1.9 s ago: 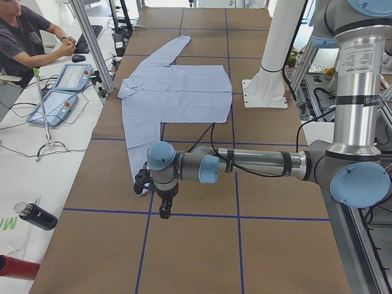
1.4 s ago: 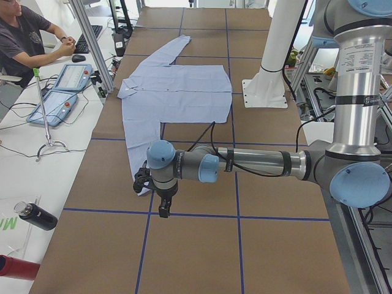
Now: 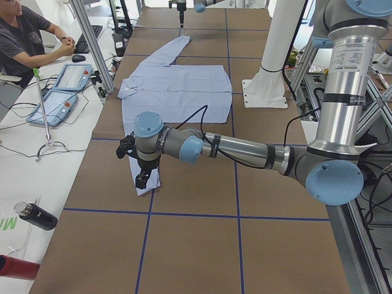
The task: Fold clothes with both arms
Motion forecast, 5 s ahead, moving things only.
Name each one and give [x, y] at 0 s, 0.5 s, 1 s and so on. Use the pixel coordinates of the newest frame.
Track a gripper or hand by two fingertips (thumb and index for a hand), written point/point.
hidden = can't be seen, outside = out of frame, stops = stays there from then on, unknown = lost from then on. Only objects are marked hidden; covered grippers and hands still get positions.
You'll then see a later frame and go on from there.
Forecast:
hand on the left: [70, 42]/[75, 44] [70, 42]/[75, 44] [70, 42]/[75, 44] [70, 42]/[75, 44] [70, 42]/[75, 44] [70, 42]/[75, 44] [70, 42]/[75, 44] [70, 42]/[75, 44] [70, 42]/[75, 44] [59, 34]/[62, 33] [42, 21]/[43, 17]
robot's right gripper: [183, 31]/[183, 27] [185, 37]/[185, 32] [188, 40]/[188, 34] [189, 40]/[189, 36] [188, 40]/[188, 37] [188, 39]/[188, 39] [186, 37]/[186, 37] [179, 28]/[179, 28] [165, 17]/[165, 17] [155, 26]/[155, 26] [147, 41]/[147, 41]

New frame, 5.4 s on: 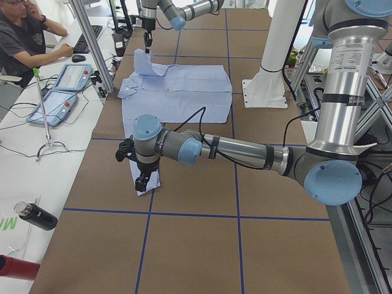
robot's right gripper: [148, 55]/[148, 55] [149, 76]/[149, 76] [152, 90]/[152, 89] [153, 95]/[150, 88] [151, 94]/[148, 85] [146, 94]/[146, 85] [147, 95]/[150, 87] [148, 96]/[150, 89] [148, 95]/[149, 92] [147, 94]/[148, 93] [145, 94]/[145, 93]

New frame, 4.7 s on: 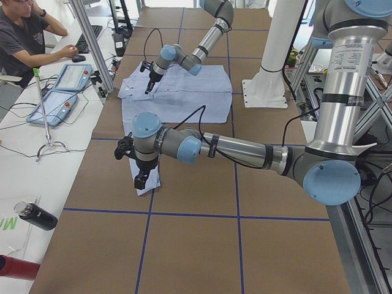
light blue long-sleeved shirt: [169, 103] [169, 103] [169, 103] [169, 103] [169, 103] [169, 103] [170, 102] [170, 101] [171, 100] [172, 98] [174, 96]
robot's left gripper: [142, 187]/[152, 169] [141, 183]/[149, 165] [142, 192]/[146, 173] [148, 192]/[148, 175] [143, 196]/[143, 181] [145, 196]/[145, 184] [145, 190]/[145, 188] [142, 172]/[142, 172] [130, 131]/[130, 131] [134, 94]/[134, 94] [147, 78]/[147, 78]
robot's right gripper: [146, 94]/[146, 93] [143, 92]/[143, 91] [145, 78]/[147, 73] [151, 66]/[155, 59] [156, 62]/[159, 55] [156, 61]/[159, 55] [156, 61]/[159, 55] [161, 59]/[164, 52] [176, 51]/[177, 43] [186, 41]/[186, 33] [188, 34]/[186, 26]

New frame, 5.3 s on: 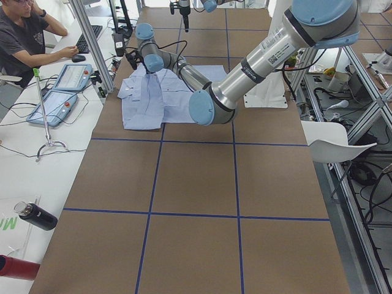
robot's left gripper: [149, 72]/[149, 72] [149, 61]/[149, 60] [152, 55]/[152, 55] [154, 61]/[154, 61] [166, 68]/[166, 68] [172, 65]/[171, 65] [175, 65]/[170, 57] [163, 69]/[157, 57] [136, 84]/[132, 71] [122, 96]/[119, 84] [120, 109]/[117, 98]

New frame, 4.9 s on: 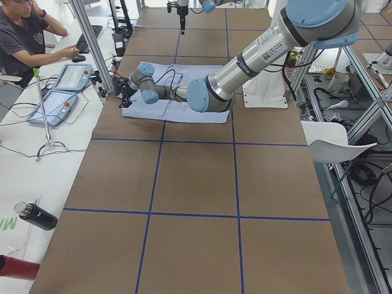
robot's left gripper: [120, 107]/[117, 95] [121, 113]/[120, 104] [125, 115]/[125, 107] [126, 115]/[125, 110] [123, 114]/[123, 114] [120, 120]/[120, 120] [119, 121]/[119, 119] [122, 117]/[122, 106] [142, 108]/[144, 95] [170, 108]/[171, 94] [180, 111]/[181, 98]
robot's right gripper: [184, 35]/[183, 29] [184, 36]/[183, 30] [184, 36]/[183, 30] [184, 36]/[183, 30] [184, 36]/[183, 30] [184, 36]/[184, 30] [184, 36]/[184, 30] [190, 39]/[190, 33] [201, 52]/[201, 47] [211, 62]/[210, 56] [216, 67]/[215, 61]

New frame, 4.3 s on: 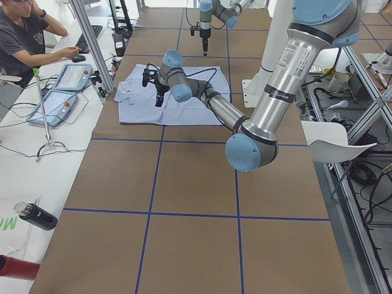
robot's left gripper: [161, 106]/[162, 92] [178, 111]/[179, 98] [181, 111]/[181, 98] [181, 112]/[181, 99] [180, 112]/[181, 99] [180, 112]/[181, 99] [180, 112]/[181, 99] [180, 111]/[181, 99] [180, 111]/[181, 99] [180, 111]/[181, 99] [189, 111]/[188, 99]
robot's right gripper: [207, 58]/[206, 52] [215, 66]/[214, 60] [217, 68]/[216, 62] [219, 70]/[218, 65] [220, 70]/[219, 67] [220, 68]/[219, 68] [220, 69]/[219, 66] [220, 69]/[220, 66] [220, 69]/[220, 67] [220, 68]/[220, 68] [219, 66]/[219, 66]

